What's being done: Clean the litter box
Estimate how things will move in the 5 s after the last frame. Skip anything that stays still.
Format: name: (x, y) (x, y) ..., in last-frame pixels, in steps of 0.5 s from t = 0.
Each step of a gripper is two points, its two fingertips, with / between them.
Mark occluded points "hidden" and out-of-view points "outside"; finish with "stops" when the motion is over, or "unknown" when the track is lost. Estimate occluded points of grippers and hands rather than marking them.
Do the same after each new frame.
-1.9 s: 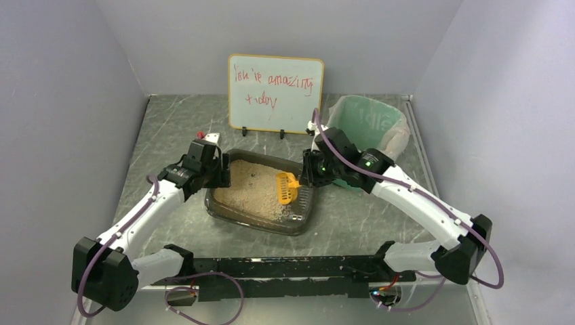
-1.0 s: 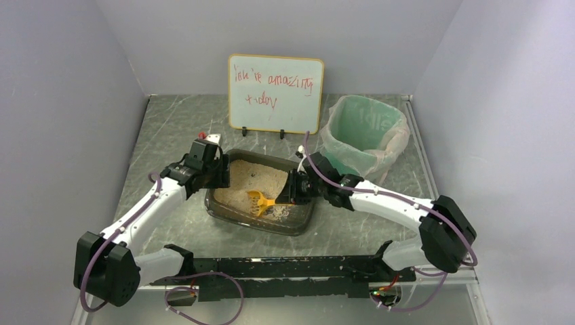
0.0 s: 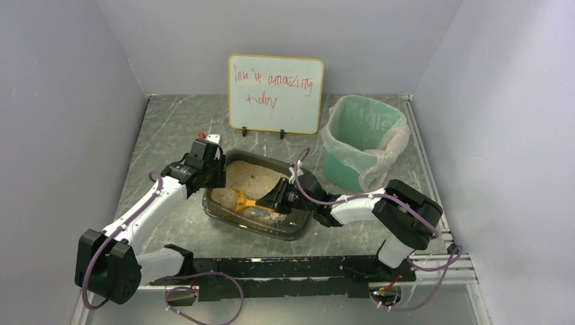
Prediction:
orange slotted litter scoop: (251, 202) (259, 204) (255, 200) (267, 191) (276, 191) (278, 184) (278, 183) (278, 184) (276, 188) (277, 184) (276, 183)
beige litter clumps: hidden hidden (238, 197) (252, 185) (263, 185) (264, 177) stops
robot's right gripper: (257, 204)/(259, 205) (268, 205)/(270, 207) (272, 204)/(273, 206) (287, 198)/(288, 200) (298, 200)/(299, 202) (301, 197)/(302, 198) (303, 194)/(303, 195) (303, 196)/(303, 197) (300, 200)/(301, 201) (303, 197)/(303, 199) (302, 195)/(303, 196)

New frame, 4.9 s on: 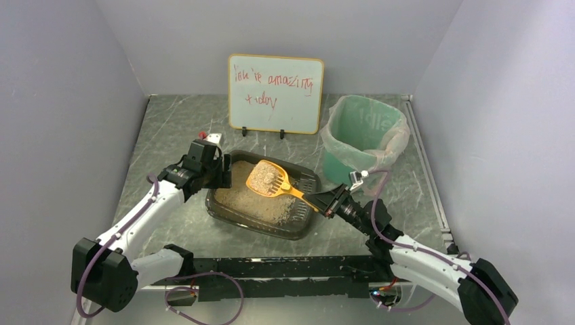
orange slotted litter scoop: (277, 183) (274, 181) (277, 178) (277, 176) (277, 175) (277, 174) (322, 151) (370, 127) (387, 130) (389, 123) (365, 115)
beige litter clumps: (263, 178) (260, 178) (263, 177) (263, 176) (263, 176) (263, 176) (310, 151) (360, 125) (378, 131) hidden hidden
robot's right gripper: (303, 195)/(303, 197) (301, 192)/(301, 193) (304, 191)/(304, 192) (301, 194)/(301, 195) (303, 192)/(304, 193) (305, 185)/(305, 186) (331, 163)/(332, 164) (392, 147)/(394, 148) (394, 147)/(399, 149) (389, 134)/(395, 135) (376, 125)/(382, 125)

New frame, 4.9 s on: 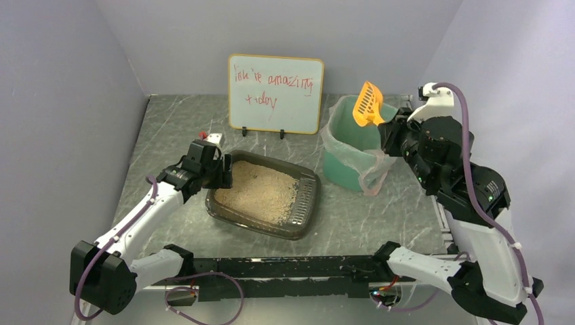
orange slotted litter scoop: (371, 110) (316, 159) (287, 185) (284, 183) (280, 182) (259, 177) (248, 177) (250, 185) (259, 187) (274, 183) (281, 181)
robot's left gripper: (213, 180)/(232, 180) (214, 180)/(232, 180) (213, 180)/(231, 181) (209, 183)/(228, 182) (213, 185)/(224, 185) (216, 186)/(222, 186) (213, 186)/(218, 186) (214, 185)/(219, 186) (217, 186)/(221, 186) stops
robot's right gripper: (380, 124)/(386, 125) (321, 160)/(325, 159) (306, 186)/(309, 187) (302, 184)/(306, 185) (293, 179)/(296, 181) (269, 173)/(272, 175) (254, 181)/(256, 182) (259, 192)/(261, 193) (277, 195)/(279, 196) (297, 194)/(298, 195) (303, 197)/(303, 198)

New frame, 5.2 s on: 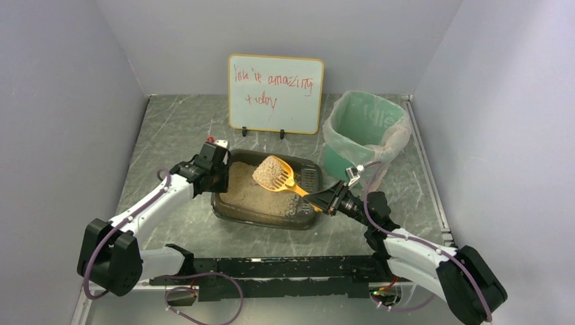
orange slotted litter scoop: (282, 180) (282, 179) (283, 179) (286, 177) (287, 176) (298, 149) (345, 126) (376, 120) hidden hidden (333, 130)
robot's right gripper: (303, 197)/(304, 198) (304, 197)/(305, 198) (306, 198)/(306, 198) (308, 197)/(308, 198) (309, 195)/(309, 196) (321, 173)/(322, 173) (360, 155)/(361, 156) (379, 148)/(384, 150) (385, 143)/(390, 143) (371, 130)/(377, 130) (331, 145)/(335, 144)

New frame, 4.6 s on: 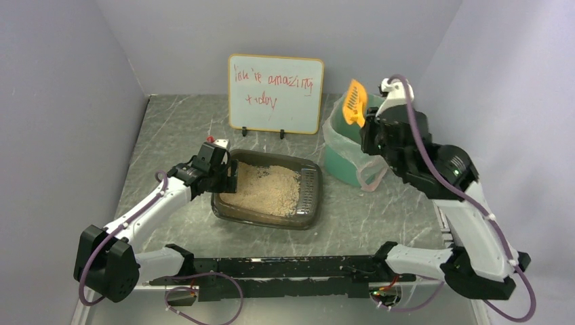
orange slotted litter scoop: (358, 109) (326, 135) (305, 160) (302, 181) (285, 186) (267, 191) (259, 189) (272, 181) (292, 183) (297, 179) (281, 177)
robot's right gripper: (363, 130)/(368, 130) (324, 150)/(328, 149) (321, 172)/(326, 170) (311, 184)/(315, 183) (299, 198)/(303, 196) (279, 206)/(282, 205) (261, 193)/(265, 193) (279, 190)/(283, 190) (303, 184)/(308, 184) (304, 189)/(309, 188) (277, 197)/(281, 196)

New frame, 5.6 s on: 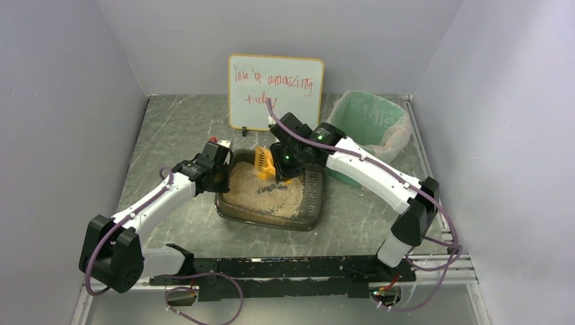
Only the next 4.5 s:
orange slotted litter scoop: (269, 167) (296, 191) (286, 206) (275, 204) (266, 193) (258, 189) (264, 188) (271, 186) (274, 190) (277, 193)
robot's right gripper: (278, 181)/(283, 180) (305, 200)/(309, 198) (299, 217)/(303, 216) (291, 218)/(294, 218) (278, 213)/(281, 213) (263, 211)/(266, 212) (267, 206)/(270, 207) (280, 213)/(282, 214) (288, 220)/(290, 221) (286, 225)/(287, 226)

